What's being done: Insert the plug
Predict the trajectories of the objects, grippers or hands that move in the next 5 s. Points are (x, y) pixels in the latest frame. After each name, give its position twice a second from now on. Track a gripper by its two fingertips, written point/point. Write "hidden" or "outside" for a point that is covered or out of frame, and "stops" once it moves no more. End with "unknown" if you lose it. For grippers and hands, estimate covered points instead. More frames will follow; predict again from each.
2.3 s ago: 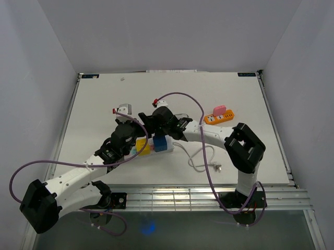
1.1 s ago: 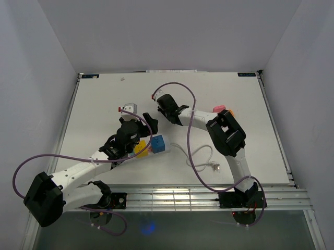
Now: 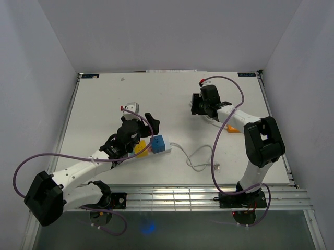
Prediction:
white power strip: (140, 153) (140, 153) (140, 153) (140, 153) (140, 153) (140, 153) (140, 153) (140, 151) (139, 147) (145, 131) (145, 131)
yellow cube adapter: (140, 148) (140, 148) (140, 148) (140, 148) (140, 148) (140, 148) (140, 148) (140, 148) hidden (144, 127) (144, 127)
blue cube adapter: (158, 144) (158, 144) (158, 144) (158, 144) (158, 144) (158, 144) (158, 144) (157, 143) (157, 141) (160, 130) (160, 130)
robot's left gripper: (142, 122)/(158, 121) (137, 119)/(153, 116) (130, 118)/(145, 115) (101, 114)/(114, 110) (85, 116)/(103, 113) (104, 134)/(124, 131) (100, 131)/(119, 125) (90, 123)/(109, 116) (86, 119)/(105, 114) (85, 118)/(104, 114) (77, 120)/(96, 117)
robot's right gripper: (192, 110)/(200, 110) (184, 111)/(196, 110) (177, 112)/(191, 107) (201, 102)/(217, 96) (201, 108)/(217, 101) (180, 118)/(193, 108) (154, 136)/(163, 125) (130, 169)/(134, 153) (124, 176)/(128, 165) (113, 156)/(119, 144) (103, 165)/(105, 151)

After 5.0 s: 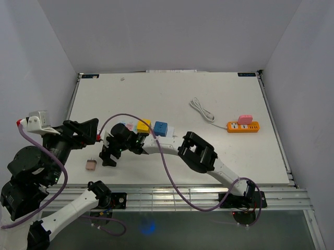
small beige-pink plug: (91, 165) (91, 165) (91, 165) hidden (59, 167) hidden hidden hidden (49, 170) hidden hidden
robot's left gripper: (77, 120)/(97, 117) (72, 120)/(92, 118) (68, 122)/(88, 118) (66, 122)/(86, 119) (66, 122)/(85, 119) (68, 125)/(88, 120) (95, 130)/(115, 126) (129, 131)/(147, 127) (94, 141)/(100, 125) (79, 156)/(81, 145) (73, 155)/(74, 139)
robot's right gripper: (103, 165)/(106, 150) (95, 163)/(98, 148) (92, 173)/(93, 157) (92, 173)/(94, 157) (93, 166)/(93, 165) (102, 165)/(103, 158) (126, 138)/(130, 129) (161, 137)/(170, 128) (164, 137)/(175, 129) (163, 138)/(174, 129) (178, 126)/(193, 121)

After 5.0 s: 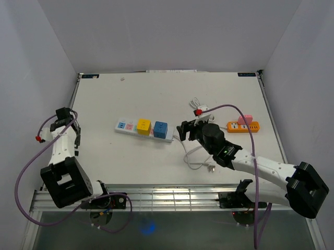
robot's left gripper: (73, 155)/(75, 139) (70, 158)/(71, 142) (77, 156)/(79, 140) (52, 156)/(59, 141) (41, 170)/(49, 155) (46, 172)/(53, 157) (47, 174)/(53, 158) (46, 180)/(51, 165) (46, 178)/(50, 166) (48, 178)/(51, 165) (49, 176)/(51, 167)
robot's right gripper: (177, 126)/(191, 121) (179, 127)/(193, 123) (181, 129)/(194, 125) (184, 130)/(197, 126) (187, 131)/(199, 128) stops

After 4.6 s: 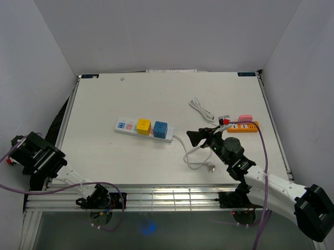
small beige-pink plug: hidden hidden hidden hidden hidden (152, 113) (159, 119) (166, 126) (172, 132) stops
robot's left gripper: (48, 177)/(51, 166) (49, 175)/(51, 167) (46, 161)/(50, 152) (51, 125)/(56, 117) (114, 108)/(121, 102) (148, 118)/(154, 114) (156, 131)/(162, 129) (161, 133)/(167, 130) (168, 138)/(174, 135) stops
robot's right gripper: (188, 131)/(199, 128) (188, 130)/(200, 128) (188, 130)/(199, 128) (188, 131)/(199, 128) (186, 132)/(197, 128) (181, 135)/(190, 130) (179, 136)/(186, 129) (168, 144)/(179, 134) (165, 140)/(176, 131) (168, 136)/(177, 130) (168, 134)/(175, 130)

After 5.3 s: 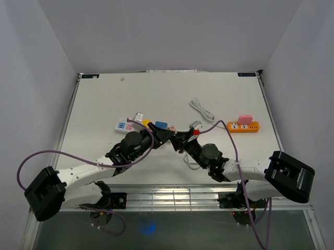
small beige-pink plug: (172, 130) (171, 132) (170, 134) (169, 136) (169, 136) (169, 136) (170, 136) (171, 136) (172, 133) stops
robot's left gripper: (169, 135)/(174, 132) (166, 137)/(175, 132) (162, 133)/(173, 128) (162, 135)/(172, 130) (164, 133)/(170, 131) (165, 134)/(171, 132) (166, 135)/(171, 132) (160, 134)/(171, 129) (132, 123)/(141, 113) (118, 113)/(123, 100) (115, 109)/(117, 98)
robot's right gripper: (169, 133)/(173, 131) (170, 132)/(174, 129) (168, 137)/(172, 133) (165, 141)/(168, 137) (165, 139)/(169, 135) (164, 139)/(170, 132) (164, 138)/(170, 132) (166, 137)/(169, 133) (168, 134)/(172, 131) (170, 135)/(174, 131) (171, 137)/(174, 133)

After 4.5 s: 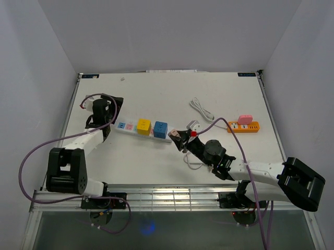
white power strip: (145, 131) (149, 134) (154, 137) (159, 140) (160, 144) (162, 148) (169, 149) (174, 145) (174, 145) (177, 146) (183, 148)
yellow cube adapter: (144, 127) (150, 130) (155, 133) (161, 136) (162, 140) (165, 142) (172, 141) (177, 139) (177, 139) (179, 139) (186, 140)
blue cube adapter: (160, 130) (166, 130) (171, 131) (177, 131) (177, 132) (179, 132) (182, 129) (185, 125) (185, 125) (186, 125) (188, 126)
small beige-pink plug: (174, 133) (174, 135) (173, 136) (172, 137) (165, 143) (159, 147) (165, 140) (171, 135) (176, 133) hidden hidden
robot's left gripper: (116, 112)/(121, 99) (116, 108)/(118, 97) (126, 108)/(127, 100) (142, 125)/(144, 119) (148, 137)/(151, 130) (154, 139)/(157, 132) (158, 144)/(162, 137) (160, 143)/(165, 137) (156, 142)/(161, 136) (159, 154)/(165, 148) (180, 159)/(186, 156)
robot's right gripper: (170, 135)/(174, 131) (171, 137)/(174, 133) (173, 138)/(177, 134) (168, 140)/(172, 135) (158, 148)/(161, 143) (156, 150)/(159, 145) (164, 139)/(167, 136) (168, 137)/(171, 133) (172, 138)/(177, 136) (175, 147)/(181, 147) (197, 151)/(202, 152)

